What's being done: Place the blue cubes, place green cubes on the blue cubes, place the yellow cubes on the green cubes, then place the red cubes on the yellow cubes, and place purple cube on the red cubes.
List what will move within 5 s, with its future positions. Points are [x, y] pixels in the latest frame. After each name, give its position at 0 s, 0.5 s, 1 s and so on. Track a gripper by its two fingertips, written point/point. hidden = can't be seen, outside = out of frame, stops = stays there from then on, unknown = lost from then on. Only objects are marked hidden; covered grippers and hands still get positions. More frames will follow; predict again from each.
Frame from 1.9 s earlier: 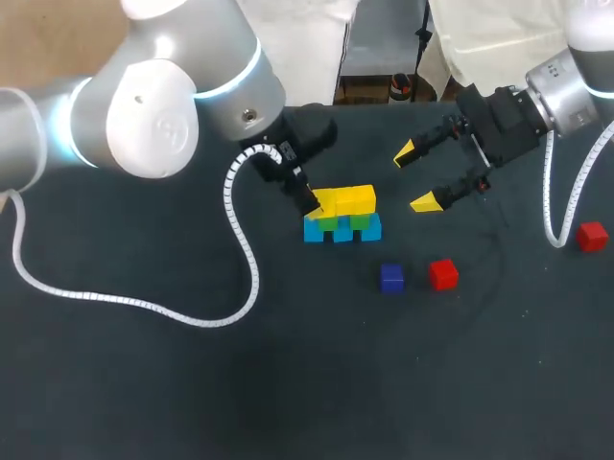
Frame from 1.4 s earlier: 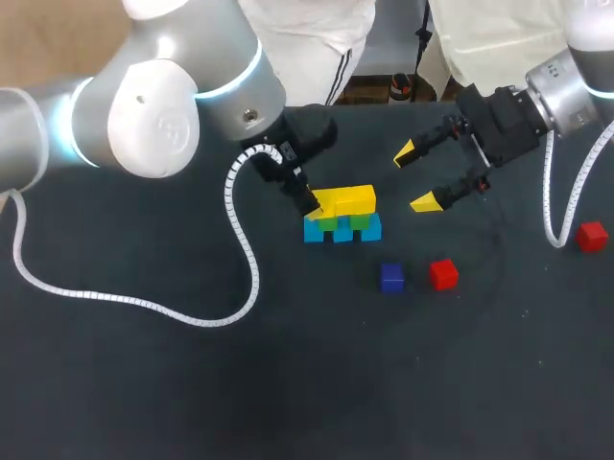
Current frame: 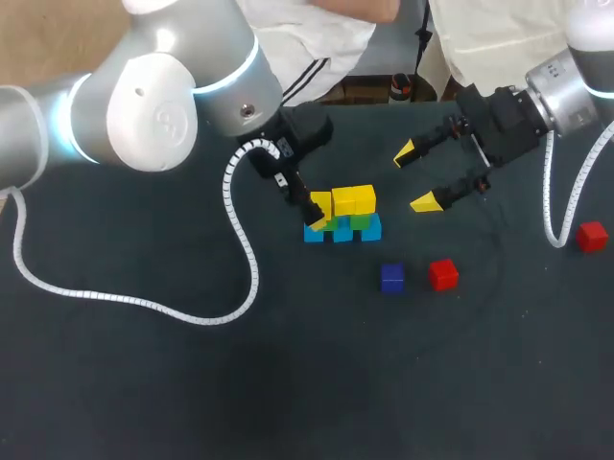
robot's left gripper: [299, 190]/[319, 224] [284, 192]/[294, 214] [297, 207]/[297, 208] [300, 209]/[300, 209] [302, 211]/[302, 211] [304, 210]/[304, 210] [305, 211]/[305, 211] [304, 211]/[304, 211] [295, 208]/[295, 208] [279, 204]/[283, 212] [254, 176]/[263, 210]

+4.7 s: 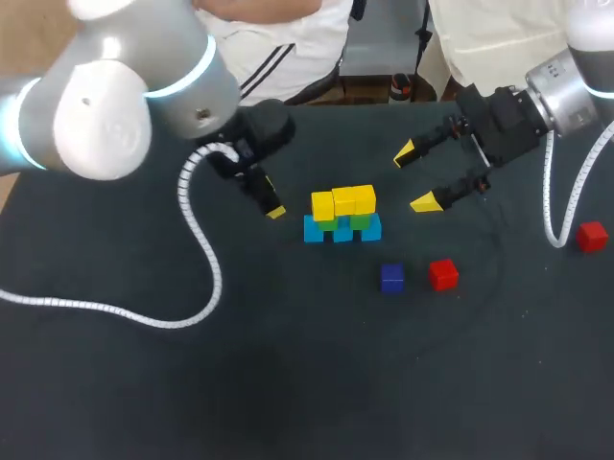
robot's left gripper: [270, 194]/[278, 212] [253, 172]/[261, 207] [239, 163]/[242, 196] [235, 157]/[241, 190] [231, 150]/[235, 181] [224, 142]/[229, 174] stops
robot's right gripper: [413, 206]/[398, 164] [413, 206]/[398, 164] [413, 206]/[398, 164] [413, 206]/[398, 164] [413, 206]/[398, 164] [415, 205]/[401, 164] [452, 232]/[437, 189] [462, 283]/[442, 236] [456, 285]/[435, 244] [454, 292]/[436, 251] [446, 278]/[439, 263]

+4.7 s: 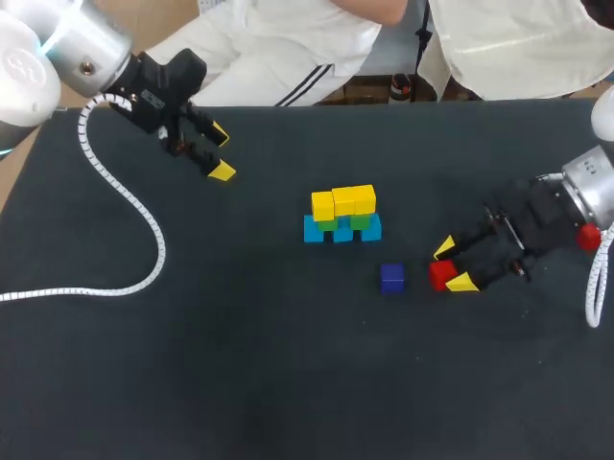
red cube: [443, 275] [443, 268] [426, 228] [413, 191] [402, 180] [388, 183] [374, 186] [359, 188] [345, 190] [340, 192] [338, 192]
robot's right gripper: [449, 286]/[438, 259] [445, 272]/[440, 257] [428, 235]/[424, 220] [413, 192]/[410, 176] [406, 183]/[402, 166] [399, 180]/[395, 162] [380, 190]/[379, 173] [357, 192]/[355, 176] [342, 192]/[340, 177] stops

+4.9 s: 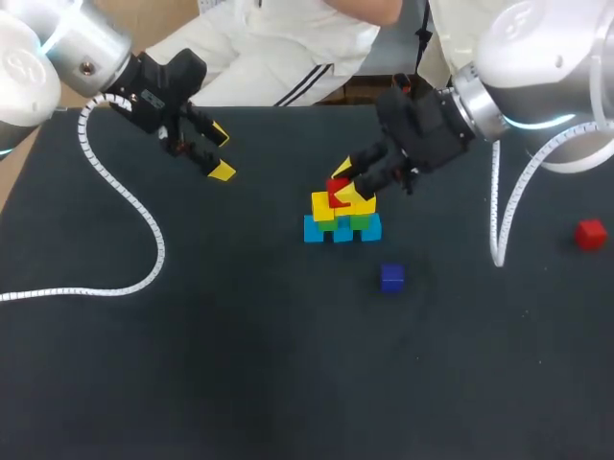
robot's right gripper: [339, 196]/[337, 182] [337, 193]/[335, 179] [337, 193]/[335, 179] [336, 193]/[334, 179] [337, 192]/[335, 179] [335, 191]/[333, 177] [334, 191]/[332, 177] [334, 190]/[331, 177] [333, 191]/[330, 178] [333, 192]/[330, 176] [343, 200]/[334, 159]

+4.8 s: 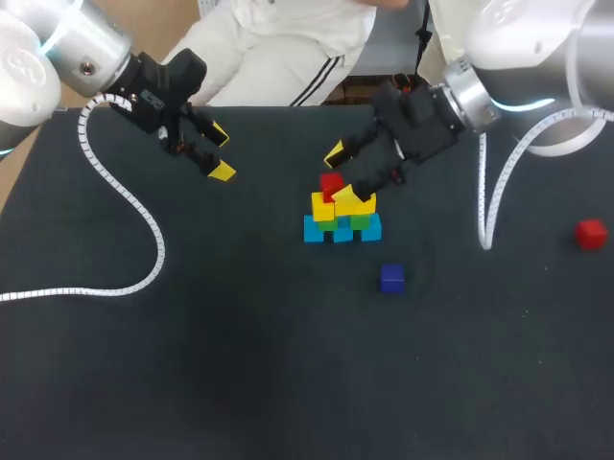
robot's right gripper: [335, 198]/[329, 166] [375, 200]/[365, 159] [393, 209]/[384, 165] [450, 214]/[447, 172] [506, 236]/[504, 193] [507, 237]/[506, 194] [577, 242]/[573, 194] outside/[612, 191] outside/[605, 191] outside outside/[598, 217]

